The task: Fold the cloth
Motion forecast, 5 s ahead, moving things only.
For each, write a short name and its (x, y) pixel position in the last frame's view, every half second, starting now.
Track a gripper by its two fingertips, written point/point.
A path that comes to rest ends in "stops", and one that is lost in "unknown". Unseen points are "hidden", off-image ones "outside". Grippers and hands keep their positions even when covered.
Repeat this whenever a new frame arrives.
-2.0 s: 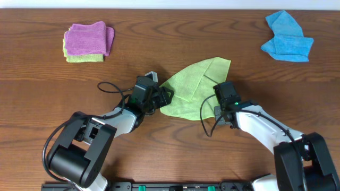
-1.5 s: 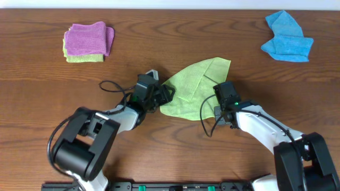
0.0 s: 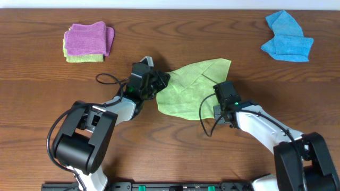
green cloth: (195, 91) (192, 90) (191, 88) (190, 88) stops
robot's left gripper: (169, 76)/(169, 75) (157, 72)/(157, 72) (151, 67)/(154, 64) (149, 72)/(159, 60) (163, 79)/(175, 68) (159, 82)/(173, 72) (159, 77)/(173, 67) (162, 79)/(177, 70) (167, 69)/(181, 60) (156, 66)/(170, 55) (158, 55)/(172, 47)

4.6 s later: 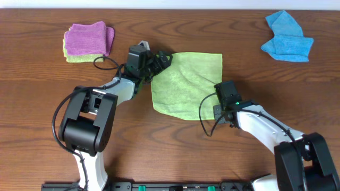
robot's left gripper: (159, 66)/(173, 56) (155, 53)/(169, 44) (154, 52)/(169, 44) (154, 55)/(170, 47) (155, 54)/(169, 47) (155, 54)/(169, 47) (157, 53)/(167, 48) (162, 51)/(163, 51) (149, 47)/(154, 44) (165, 53)/(165, 52) (160, 61)/(160, 61)
robot's right gripper: (224, 114)/(224, 114) (224, 114)/(224, 114) (223, 113)/(223, 113) (218, 110)/(222, 109) (220, 95)/(234, 93) (220, 105)/(237, 102) (222, 97)/(226, 96) (218, 83)/(218, 83) (215, 73)/(215, 73) (213, 70)/(213, 70) (213, 74)/(213, 74)

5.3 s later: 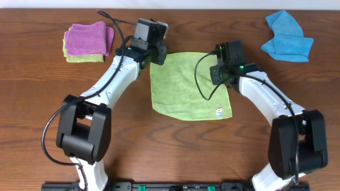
robot's left gripper: (160, 49)/(161, 49) (160, 56)/(160, 56) (162, 62)/(162, 63) (159, 55)/(160, 55) (158, 55)/(158, 55) (158, 56)/(159, 56) (149, 51)/(149, 51) (151, 50)/(151, 50) (156, 56)/(156, 56) (167, 65)/(167, 65) (160, 53)/(160, 53)
robot's right gripper: (219, 72)/(219, 72) (219, 61)/(219, 61) (221, 63)/(221, 63) (217, 60)/(217, 60) (213, 60)/(213, 60) (212, 62)/(212, 62) (212, 59)/(212, 59) (211, 59)/(211, 59) (211, 60)/(211, 60) stops

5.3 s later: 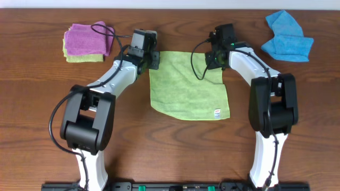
robot's left gripper: (154, 56)/(154, 56) (156, 61)/(156, 61) (158, 58)/(158, 58) (158, 56)/(158, 56) (157, 57)/(158, 57) (157, 57)/(157, 58) (148, 45)/(148, 45) (136, 81)/(137, 81) (135, 123)/(135, 123) (146, 120)/(146, 120) (144, 106)/(144, 106)
robot's right gripper: (213, 62)/(213, 62) (212, 62)/(212, 62) (213, 62)/(213, 62) (214, 60)/(214, 60) (218, 56)/(218, 56) (218, 55)/(218, 55) (231, 46)/(231, 46) (242, 83)/(242, 83) (247, 128)/(247, 128) (235, 127)/(235, 127) (234, 128)/(234, 128)

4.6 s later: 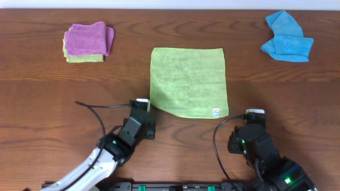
robot's left gripper: (149, 118)/(149, 119) (145, 106)/(146, 106) (152, 105)/(159, 102) (144, 106)/(155, 102) (145, 103)/(156, 99) (147, 102)/(158, 98) (148, 102)/(159, 98) (151, 102)/(162, 97) (156, 96)/(166, 92) (165, 98)/(170, 91) (164, 93)/(167, 90)
robot's right gripper: (235, 128)/(235, 128) (234, 129)/(234, 129) (232, 130)/(232, 130) (231, 130)/(231, 130) (227, 128)/(227, 128) (221, 127)/(230, 126) (212, 127)/(238, 124) stops

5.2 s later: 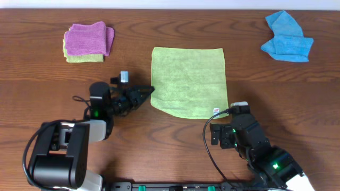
robot's left gripper: (149, 94)/(153, 90) (143, 99)/(150, 96) (148, 100)/(158, 98) (151, 97)/(161, 94) (159, 100)/(167, 97) (166, 105)/(172, 101) (166, 105)/(169, 102) (155, 97)/(156, 98) (154, 103)/(156, 103) (141, 104)/(151, 103) (142, 101)/(154, 101)

